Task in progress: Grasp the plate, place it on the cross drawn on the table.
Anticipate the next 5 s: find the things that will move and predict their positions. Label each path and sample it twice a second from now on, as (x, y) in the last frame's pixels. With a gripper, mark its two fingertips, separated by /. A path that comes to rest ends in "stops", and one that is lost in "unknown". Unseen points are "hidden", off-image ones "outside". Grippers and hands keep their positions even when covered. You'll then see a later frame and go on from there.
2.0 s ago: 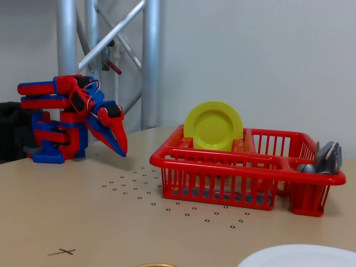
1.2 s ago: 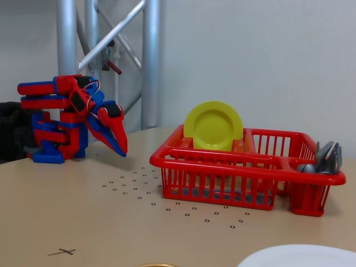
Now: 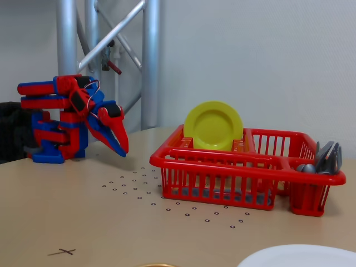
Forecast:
red dish rack with cutlery: (245, 168) (245, 168) (245, 168) (245, 168) (245, 168) (245, 168) (245, 168) (245, 168) (245, 168) (241, 168) (233, 167)
gripper: (127, 155)/(128, 154) (140, 152)/(149, 145) (170, 112)/(178, 103) (176, 98)/(184, 90) (192, 101)/(195, 96) (200, 114)/(201, 108) (208, 123)/(208, 118) (210, 125)/(210, 122) (208, 126)/(208, 125) (210, 124)/(210, 124) (211, 121)/(211, 121)

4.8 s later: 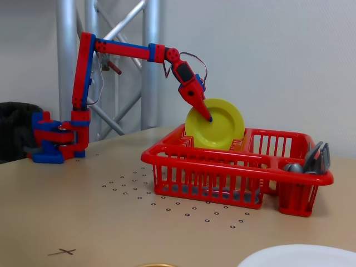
yellow plate: (215, 126) (215, 123) (222, 95) (212, 68) (176, 74) (139, 79) (104, 93) (72, 144) (54, 193) (57, 220) (55, 231)
red dish rack with cutlery: (237, 167) (228, 166) stops
gripper: (211, 121)/(211, 121) (211, 119)/(212, 118) (219, 91)/(219, 90) (207, 67)/(207, 67) (165, 47)/(165, 47) (145, 59)/(146, 59) (111, 93)/(112, 92) (83, 128)/(84, 128) (65, 179)/(66, 179) (64, 211)/(75, 211) (86, 201)/(105, 200)

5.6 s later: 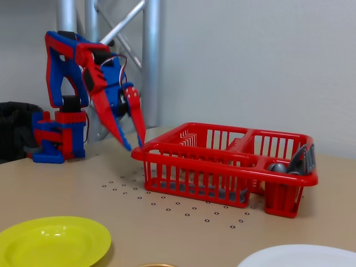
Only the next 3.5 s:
gripper: (132, 150)/(139, 148) (157, 112)/(158, 111) (143, 117)/(143, 117) (130, 140)/(130, 140) (120, 154)/(120, 154) (123, 156)/(123, 156) stops

